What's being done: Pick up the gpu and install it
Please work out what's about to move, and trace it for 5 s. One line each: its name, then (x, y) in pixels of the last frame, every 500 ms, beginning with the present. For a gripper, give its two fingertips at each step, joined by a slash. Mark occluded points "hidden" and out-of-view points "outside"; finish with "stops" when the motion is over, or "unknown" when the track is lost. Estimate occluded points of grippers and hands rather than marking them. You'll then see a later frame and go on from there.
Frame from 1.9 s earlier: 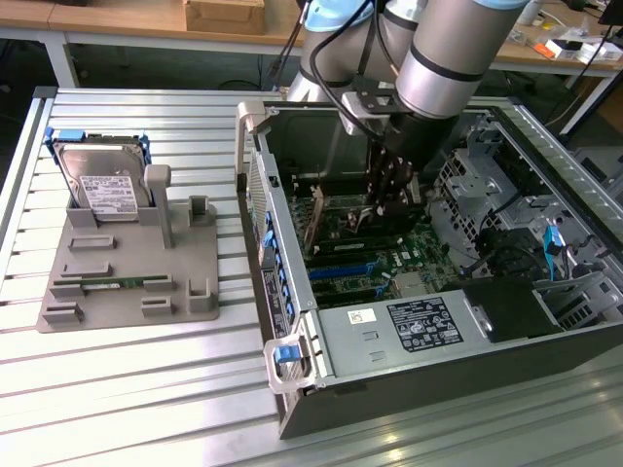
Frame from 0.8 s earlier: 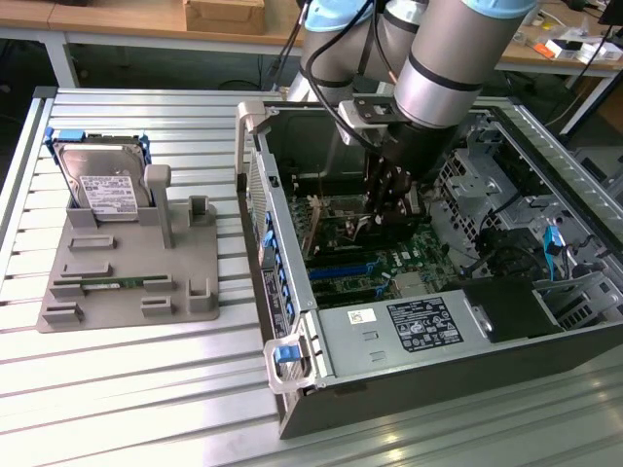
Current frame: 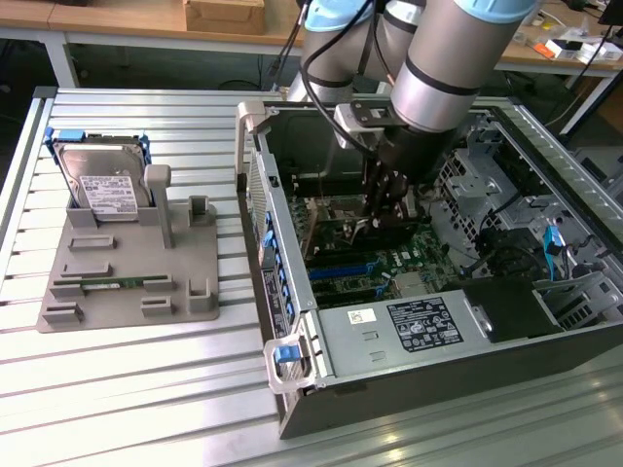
graphics card: (361, 233) (357, 237) (353, 243) (349, 251) (348, 253) (348, 253) (348, 253) (348, 255) stops
gripper: (366, 222)/(369, 231) (361, 224)/(365, 234) (359, 229)/(363, 239) (350, 242)/(354, 252) (349, 243)/(353, 253) (349, 243)/(353, 253) (349, 243)/(352, 253) (349, 244)/(352, 254) stops

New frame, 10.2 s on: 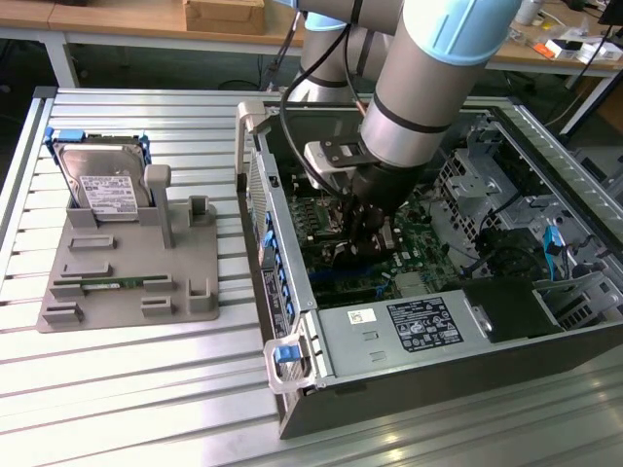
gripper: (344, 247)/(348, 257) (344, 247)/(348, 258) (344, 248)/(348, 258) (344, 249)/(348, 259) (346, 253)/(350, 263) (346, 254)/(350, 264) (345, 254)/(350, 264) (345, 256)/(349, 266) stops

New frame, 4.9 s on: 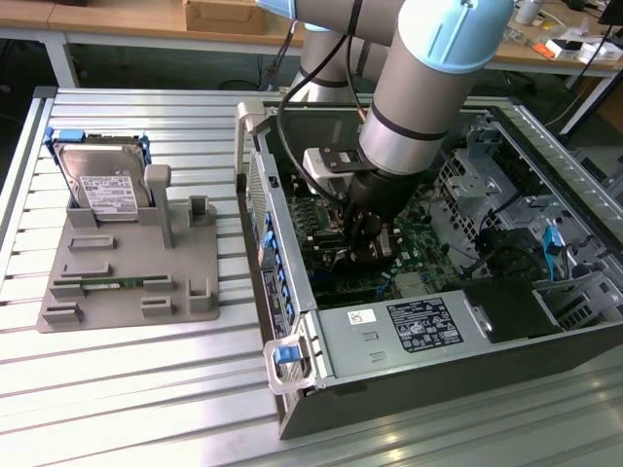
gripper: (345, 256)/(349, 267) (344, 244)/(355, 270) (349, 230)/(358, 251) (358, 238)/(359, 240) (383, 237)/(383, 237) (383, 236)/(384, 236) (351, 242)/(351, 242) (338, 246)/(338, 246) (334, 249)/(334, 249) (331, 252)/(331, 252) (329, 254)/(329, 254)

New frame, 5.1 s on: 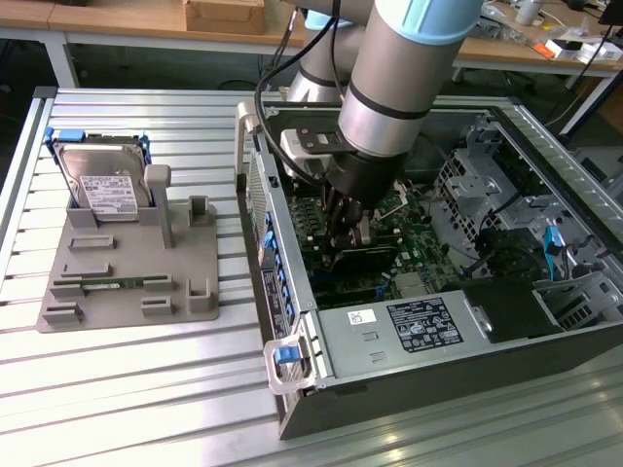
gripper: (328, 254)/(328, 255) (329, 249)/(330, 249) (329, 246)/(329, 247) (324, 245)/(325, 246) (301, 246)/(301, 247) (291, 247)/(291, 248) (299, 246)/(300, 247) (320, 246)/(320, 246) (333, 248)/(333, 249) (333, 253)/(333, 253) (335, 246)/(335, 246)

